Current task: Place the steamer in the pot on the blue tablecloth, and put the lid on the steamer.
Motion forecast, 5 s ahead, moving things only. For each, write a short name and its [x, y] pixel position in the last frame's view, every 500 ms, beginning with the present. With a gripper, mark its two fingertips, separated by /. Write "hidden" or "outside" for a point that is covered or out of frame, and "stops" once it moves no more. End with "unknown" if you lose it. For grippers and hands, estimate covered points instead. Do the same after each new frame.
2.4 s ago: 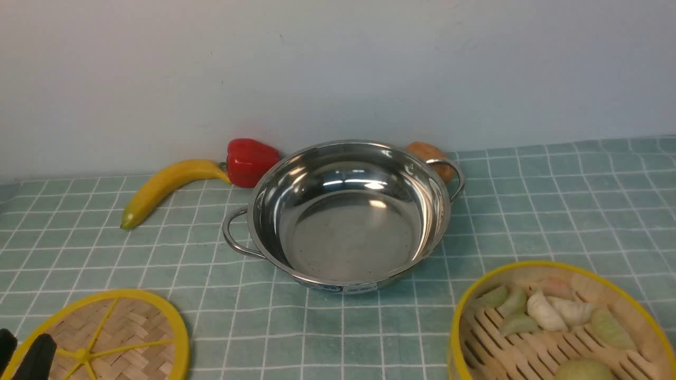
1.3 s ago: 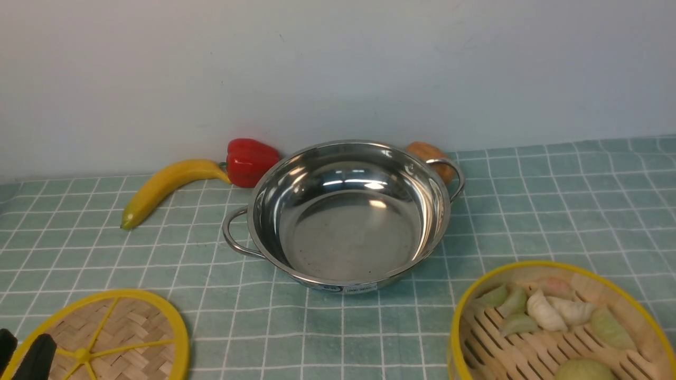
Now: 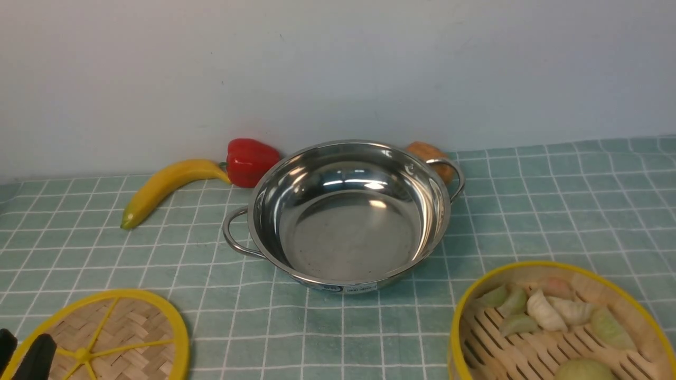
yellow-rimmed bamboo steamer with dumplings: [564, 346] [564, 346] [564, 346] [564, 346] [564, 346] [564, 346] [564, 346] [554, 281] [522, 183] [392, 154] [368, 183]
robot's right gripper: outside outside [606, 293]/[619, 277] [490, 278]/[504, 269] [481, 345]/[499, 333] [452, 378]/[476, 359] outside outside [469, 236]/[473, 230] [357, 203]/[359, 197] [359, 247]/[360, 241]

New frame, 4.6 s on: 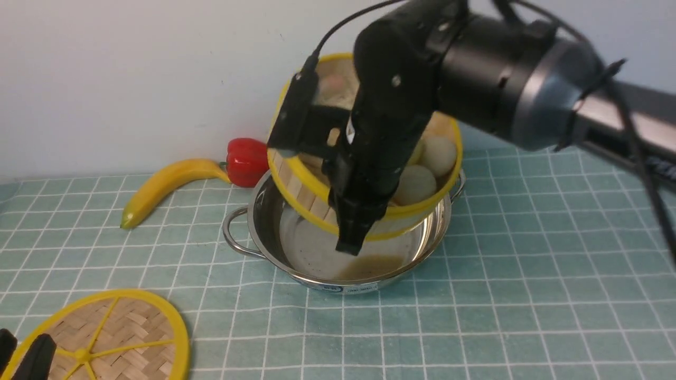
yellow-rimmed bamboo steamer with dumplings: [365, 148] [364, 183] [351, 190] [357, 205] [350, 216] stops
robot's right gripper: [350, 217]/[352, 211] [358, 246]/[359, 240] [349, 258]/[349, 252] [355, 269]/[356, 263] [355, 271]/[355, 250] [358, 259]/[360, 236] [328, 220]/[336, 199] [363, 26]/[363, 26] outside outside outside

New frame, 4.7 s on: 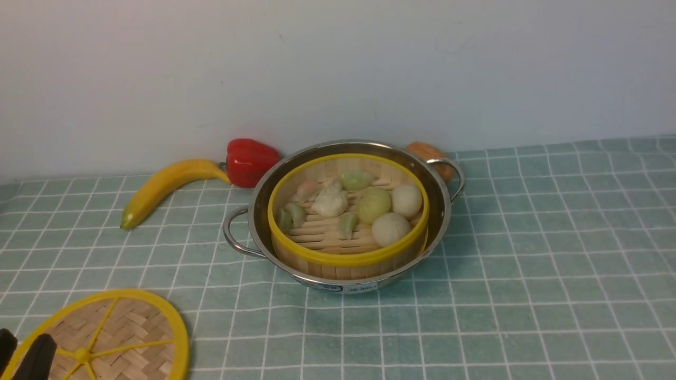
robot's left gripper: [14, 340]/[47, 345] [14, 340]/[47, 345] [14, 340]/[47, 346] [14, 340]/[47, 346] [14, 340]/[47, 346] [14, 340]/[47, 346] [14, 340]/[47, 346] [9, 336]/[43, 341] outside outside outside

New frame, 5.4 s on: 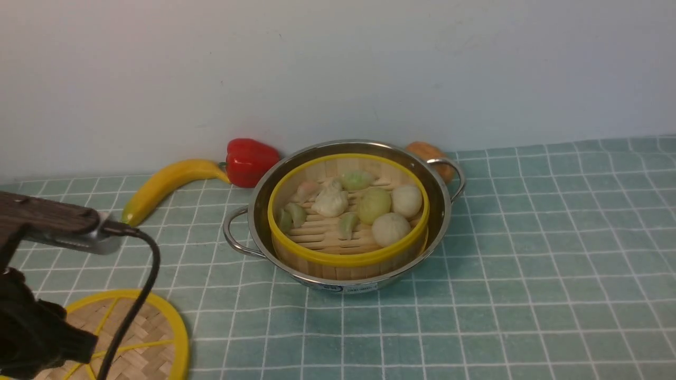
yellow-rimmed woven bamboo lid: [91, 360] [91, 360] [91, 360] [91, 360] [114, 282] [137, 203] [215, 150] [301, 168] [335, 179] [336, 181] [335, 175]
robot's left gripper: [21, 343]/[50, 349] [16, 326]/[44, 323] [73, 353]/[95, 349] [70, 356]/[92, 353] [71, 355]/[82, 354] [57, 251]/[68, 251] [205, 127]/[213, 131] [324, 135]/[329, 142] [326, 158]/[330, 165] [330, 154]/[334, 161] [330, 152]/[335, 159]

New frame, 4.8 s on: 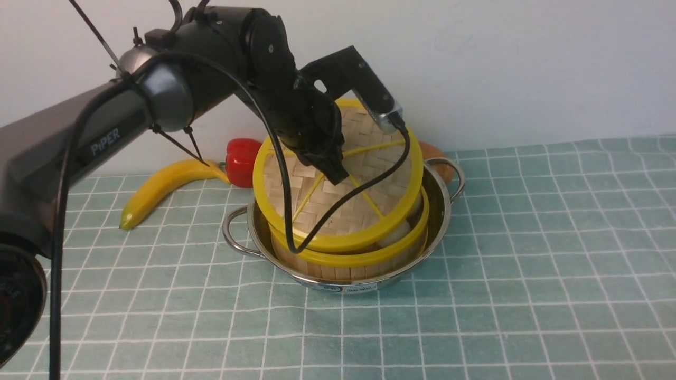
yellow-rimmed woven bamboo lid: [338, 176] [330, 173] [336, 179] [342, 186] [342, 193] [338, 188] [339, 188] [342, 190] [344, 191] [346, 199] [348, 201]
robot's left gripper: [331, 152]/[335, 159] [323, 146]/[327, 154] [332, 163]/[336, 170] [335, 160]/[339, 167] [339, 164]/[343, 171] [340, 162]/[344, 169] [345, 158]/[349, 165] [341, 155]/[346, 161] [342, 161]/[347, 167] [343, 169]/[347, 175] [344, 169]/[349, 175]

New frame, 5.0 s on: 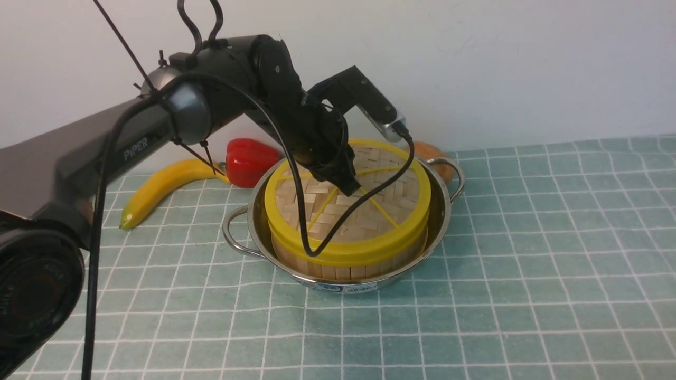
robot's left gripper: [344, 169]/[349, 175] [346, 172]/[351, 178] [301, 40]/[341, 81] outside outside/[115, 2] [14, 328]/[40, 332] [42, 375]/[70, 379] outside stops

